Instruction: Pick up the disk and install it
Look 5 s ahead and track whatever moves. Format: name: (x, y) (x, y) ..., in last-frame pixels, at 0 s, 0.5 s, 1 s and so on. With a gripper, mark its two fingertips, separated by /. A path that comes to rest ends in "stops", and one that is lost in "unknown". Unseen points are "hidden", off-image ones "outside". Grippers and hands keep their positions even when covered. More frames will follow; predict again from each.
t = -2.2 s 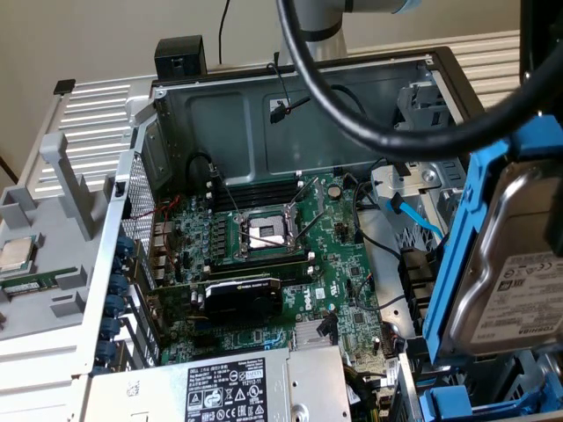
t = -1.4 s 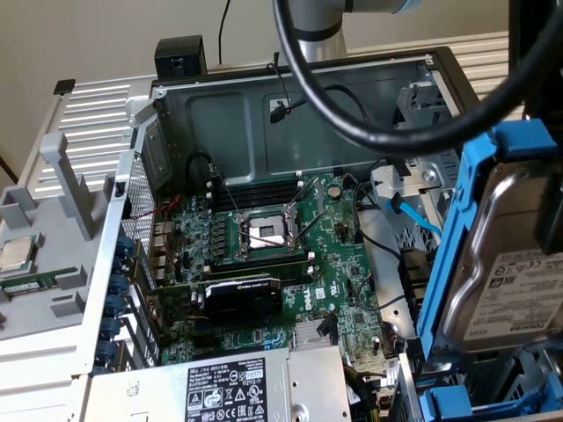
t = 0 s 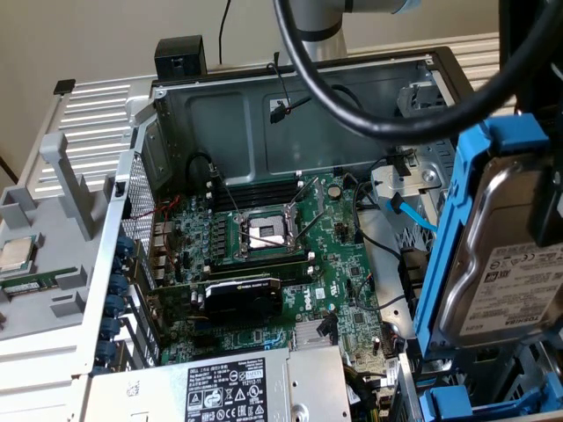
hard disk in blue caddy: (509, 245) (508, 250) (506, 255) (504, 259) (505, 261) (506, 262) stops
black robot gripper: (551, 240)/(542, 221) (549, 245)/(540, 226) (547, 251)/(538, 232) (545, 256)/(536, 237) (545, 259)/(537, 239) (546, 260)/(537, 241) stops

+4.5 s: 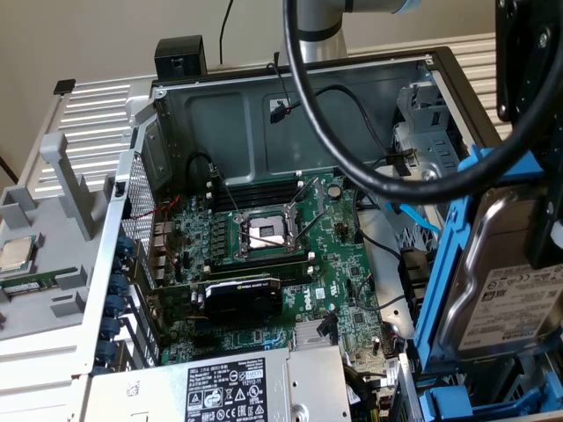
hard disk in blue caddy: (507, 265) (505, 266) (505, 266) (504, 266) (503, 267) (503, 268) (502, 268) (501, 272) (499, 275) (497, 279) (496, 281)
black robot gripper: (547, 263)/(538, 244) (546, 264)/(537, 245) (545, 265)/(536, 245) (545, 265)/(536, 245) (544, 265)/(535, 246) (543, 266)/(534, 246) (542, 266)/(533, 247) (539, 272)/(530, 252) (537, 276)/(528, 257) (534, 280)/(526, 261) (533, 283)/(525, 265)

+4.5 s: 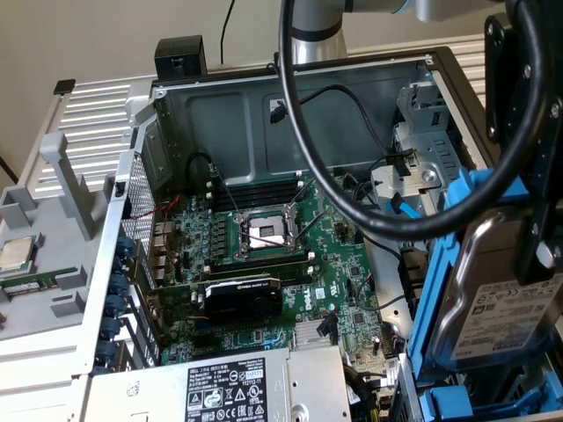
hard disk in blue caddy: (497, 279) (496, 281) (495, 283) (494, 285) (493, 287) (493, 289) (492, 290) (491, 292) (491, 295) (475, 352) (468, 375)
black robot gripper: (534, 280)/(526, 261) (533, 283)/(525, 265) (531, 287)/(523, 268) (530, 290)/(522, 272) (528, 293)/(521, 275) (527, 296)/(519, 277) (526, 298)/(518, 280) (525, 301)/(517, 282) (524, 304)/(515, 280) (525, 312)/(505, 257) (525, 315)/(501, 247)

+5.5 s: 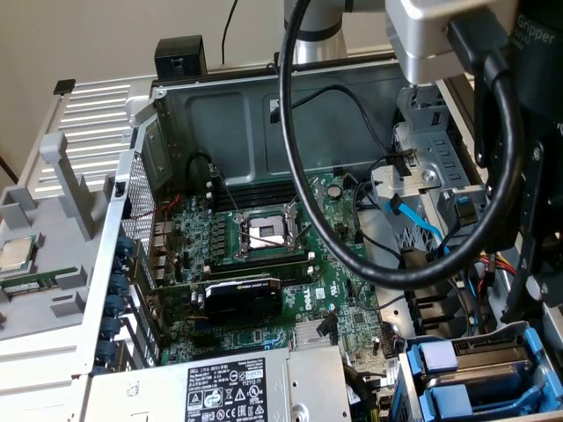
black robot gripper: (525, 315)/(501, 247) (529, 320)/(499, 238) (531, 324)/(497, 230) (532, 323)/(498, 230) (533, 321)/(498, 229) (536, 316)/(500, 226) (539, 303)/(503, 216) (542, 294)/(505, 208) (543, 294)/(506, 208) (545, 297)/(509, 211) (545, 300)/(512, 214)

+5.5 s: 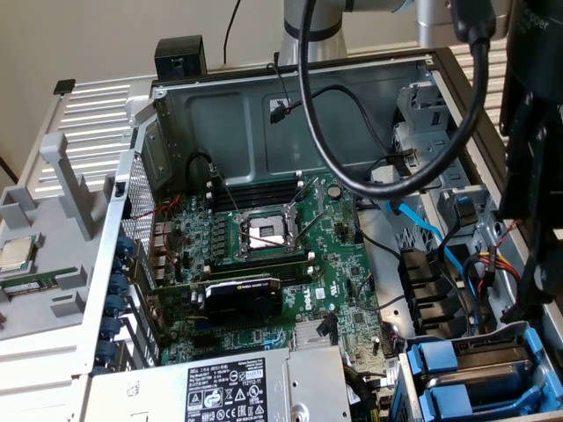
black robot gripper: (543, 302)/(513, 216) (541, 300)/(513, 216) (538, 299)/(514, 217) (536, 298)/(513, 217) (533, 297)/(513, 218) (530, 296)/(512, 219) (528, 295)/(512, 220) (518, 294)/(504, 220) (513, 292)/(501, 221) (510, 292)/(500, 222) (507, 295)/(497, 225)

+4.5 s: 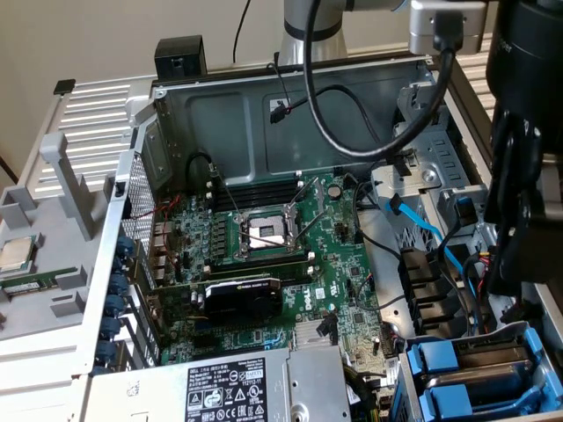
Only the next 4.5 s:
black robot gripper: (510, 292)/(500, 222) (507, 295)/(497, 225) (504, 297)/(494, 228) (501, 300)/(492, 231) (497, 303)/(489, 234) (497, 305)/(489, 236) stops

